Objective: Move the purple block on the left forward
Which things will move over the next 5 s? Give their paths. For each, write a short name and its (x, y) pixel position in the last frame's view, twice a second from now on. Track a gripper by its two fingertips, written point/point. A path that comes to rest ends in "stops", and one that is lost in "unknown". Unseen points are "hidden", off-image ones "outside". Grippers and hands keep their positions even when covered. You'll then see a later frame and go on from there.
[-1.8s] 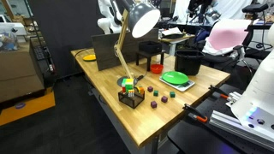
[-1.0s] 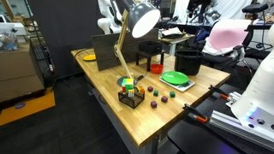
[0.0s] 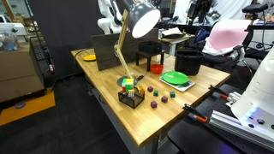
gripper: (200, 21)/(191, 25) (194, 25)/(186, 29) (182, 39)/(178, 43) (180, 40)/(176, 45) (180, 44)/(176, 49) (173, 63)/(171, 67) (174, 70)/(171, 74) (174, 69)/(170, 73) (178, 80)/(175, 85) (178, 93)/(173, 98) (177, 93)/(172, 98)

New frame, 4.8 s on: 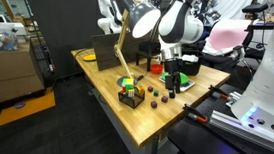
purple block: (164, 99) (164, 99) (164, 99) (164, 99) (164, 99) (164, 99) (164, 100) (165, 101) (170, 99) (170, 90) (175, 80)
gripper: (177, 93)/(172, 98) (177, 94)/(170, 99) (170, 96)/(163, 101) (170, 97)/(163, 103) (169, 96)/(162, 102) (168, 95)/(161, 99) (166, 99)/(164, 101) (166, 100)/(163, 102) (173, 100)/(170, 102) (172, 91)/(169, 92) (176, 81)/(173, 81)

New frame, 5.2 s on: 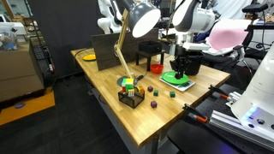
purple block: (178, 76) (187, 71) (187, 70) (185, 69) (175, 65) (162, 64) (157, 66) (153, 69) (150, 72) (149, 75) (148, 75)
gripper: (181, 77)/(177, 78) (190, 71)/(186, 71) (190, 70)/(186, 71) (189, 70)/(186, 70) (178, 65)/(175, 66) (164, 63)/(162, 64) (155, 65)/(153, 66) (156, 69)/(154, 70) (153, 72)/(150, 73) stops

